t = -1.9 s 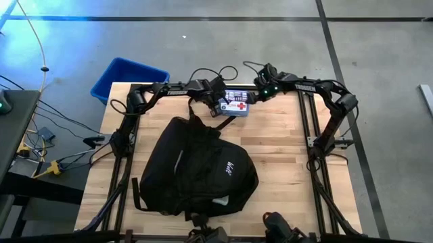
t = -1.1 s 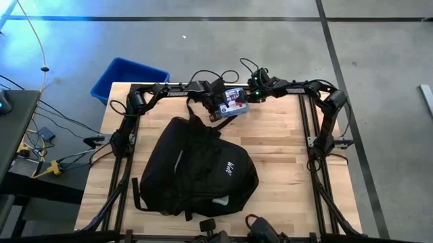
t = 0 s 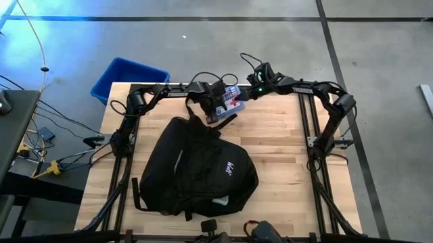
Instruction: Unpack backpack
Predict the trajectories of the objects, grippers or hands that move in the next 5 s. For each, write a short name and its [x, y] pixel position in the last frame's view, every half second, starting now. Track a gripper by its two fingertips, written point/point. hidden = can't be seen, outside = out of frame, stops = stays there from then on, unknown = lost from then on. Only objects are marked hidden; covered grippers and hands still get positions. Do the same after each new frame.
blue first aid kit: [228, 101] [237, 107] [245, 113] [250, 117] [252, 121] [253, 125] [251, 124] [249, 124] [246, 124] [244, 124] [242, 124]
robot's left gripper: [214, 114]/[214, 114] [221, 112]/[221, 112] [231, 118]/[231, 118] [231, 124]/[231, 124] [235, 124]/[235, 124] [236, 121]/[236, 121] [244, 123]/[244, 123] [237, 121]/[237, 121] [238, 122]/[238, 122] [238, 124]/[238, 124] [223, 113]/[223, 113]
robot's right gripper: [231, 103]/[237, 102] [239, 109]/[247, 106] [252, 127]/[260, 122] [252, 124]/[259, 119] [258, 128]/[267, 124] [267, 130]/[277, 127] [258, 128]/[268, 129] [257, 129]/[267, 129] [248, 126]/[255, 127] [253, 123]/[260, 123] [258, 126]/[268, 126]

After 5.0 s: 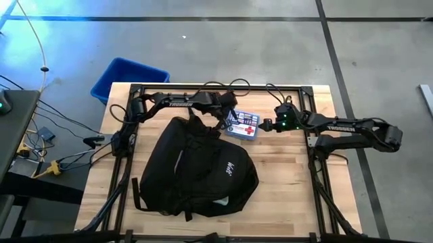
blue first aid kit: [242, 124] [243, 127] [245, 130] [248, 129] [255, 132] [271, 134] [271, 143] [263, 168] [251, 186] [247, 188] [249, 183]
black backpack: [196, 169] [196, 169] [196, 169] [196, 169] [196, 169] [196, 169] [195, 168] [186, 164] [180, 161] stops
robot's left gripper: [223, 113]/[223, 113] [229, 123]/[229, 123] [230, 127]/[230, 127] [237, 131]/[237, 131] [233, 122]/[233, 122] [226, 177]/[224, 180] [232, 187]/[230, 199] [211, 171]/[211, 172] [213, 171]/[213, 171] [206, 186]/[206, 191] [197, 168]/[198, 178]
robot's right gripper: [258, 126]/[268, 126] [250, 131]/[259, 132] [249, 132]/[257, 133] [244, 129]/[250, 128] [253, 134]/[256, 132] [270, 138]/[271, 135] [271, 145]/[271, 140] [268, 174]/[267, 169] [247, 188]/[247, 184] [249, 189]/[248, 185] [253, 191]/[253, 186]

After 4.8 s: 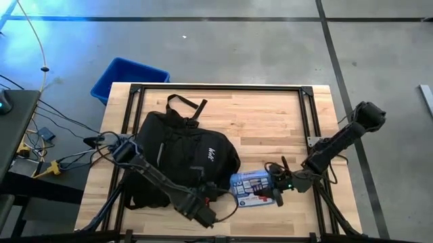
blue first aid kit: [253, 188] [244, 176] [234, 164] [223, 165] [211, 165] [202, 166] hidden [227, 153] [226, 152] [226, 146] [226, 144]
black backpack: [180, 161] [181, 157] [182, 153] [180, 153] [178, 153] [178, 154] [187, 155] [194, 155] [193, 153] [193, 147] [194, 146]
robot's left gripper: [203, 176]/[204, 188] [202, 164]/[202, 164] [213, 176]/[213, 176] [209, 167]/[211, 174] [208, 173]/[210, 182] [201, 188]/[205, 197] [200, 190]/[203, 198] [191, 197]/[195, 206] [194, 197]/[194, 206] [188, 181]/[189, 182] [194, 191]/[194, 191]
robot's right gripper: [253, 193]/[253, 188] [245, 183]/[245, 179] [235, 168]/[236, 165] [229, 157]/[231, 155] [197, 162]/[199, 159] [203, 174]/[208, 160] [241, 168]/[242, 151] [246, 182]/[250, 167] [220, 178]/[219, 163] [224, 193]/[224, 180] [219, 180]/[219, 172]

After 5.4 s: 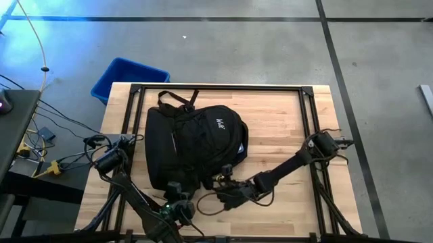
blue first aid kit: [226, 144] [226, 144] [226, 144] [227, 133] [232, 139] [254, 167] [263, 179] [264, 180] [267, 179] hidden [268, 173]
black backpack: [194, 146] [194, 146] [194, 146] [195, 142] [200, 143] [223, 152] [233, 155] [235, 153] [239, 150] [231, 152] [236, 154]
robot's left gripper: [194, 191]/[194, 191] [197, 192]/[197, 192] [202, 195]/[202, 195] [200, 195]/[200, 195] [198, 194]/[198, 194] [176, 179]/[177, 181] [190, 191]/[191, 194] [204, 177]/[204, 181] [204, 170]/[204, 170] [192, 177]/[192, 177] [217, 188]/[217, 188]
robot's right gripper: [212, 187]/[211, 180] [207, 185]/[208, 173] [203, 179]/[207, 167] [218, 165]/[221, 158] [218, 167]/[218, 167] [227, 189]/[227, 189] [225, 191]/[225, 191] [226, 192]/[226, 192] [236, 189]/[236, 189] [246, 185]/[246, 185] [240, 202]/[240, 202]

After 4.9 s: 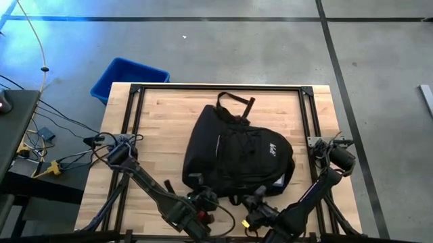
robot's left gripper: [215, 188]/[215, 188] [217, 186]/[217, 186] [218, 199]/[218, 199] [223, 192]/[222, 198] [222, 187]/[222, 192] [221, 181]/[221, 183] [227, 185]/[227, 185] [227, 185]/[227, 186] [226, 186]/[226, 186] [220, 180]/[220, 180] [209, 172]/[209, 172]
robot's right gripper: [239, 197]/[239, 197] [249, 198]/[249, 196] [235, 198]/[237, 190] [232, 202]/[233, 194] [232, 203]/[233, 195] [232, 204]/[233, 195] [231, 201]/[232, 193] [230, 196]/[227, 190] [225, 189]/[222, 185] [225, 189]/[225, 189] [233, 195]/[233, 195]

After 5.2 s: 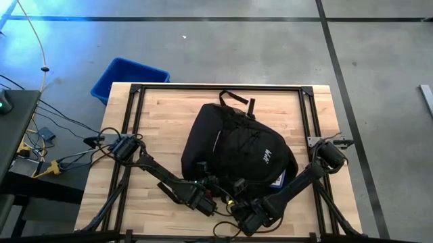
black backpack: [237, 155] [235, 154] [234, 154] [228, 152] [219, 151] [219, 153] [217, 156] [215, 158] [213, 161] [215, 154] [216, 151]
robot's left gripper: [208, 172]/[208, 172] [208, 172]/[208, 172] [207, 171]/[207, 171] [200, 165]/[200, 166] [187, 163]/[187, 163] [224, 214]/[223, 220] [243, 204]/[240, 212] [243, 202]/[242, 207] [221, 214]/[221, 214] [191, 196]/[191, 196] [183, 181]/[184, 184]
robot's right gripper: [234, 197]/[234, 197] [229, 198]/[228, 195] [229, 198]/[229, 198] [247, 209]/[247, 209] [253, 211]/[253, 211] [250, 212]/[250, 212] [247, 217]/[247, 217] [245, 219]/[245, 219] [260, 196]/[260, 196] [258, 194]/[258, 194] [231, 206]/[231, 206]

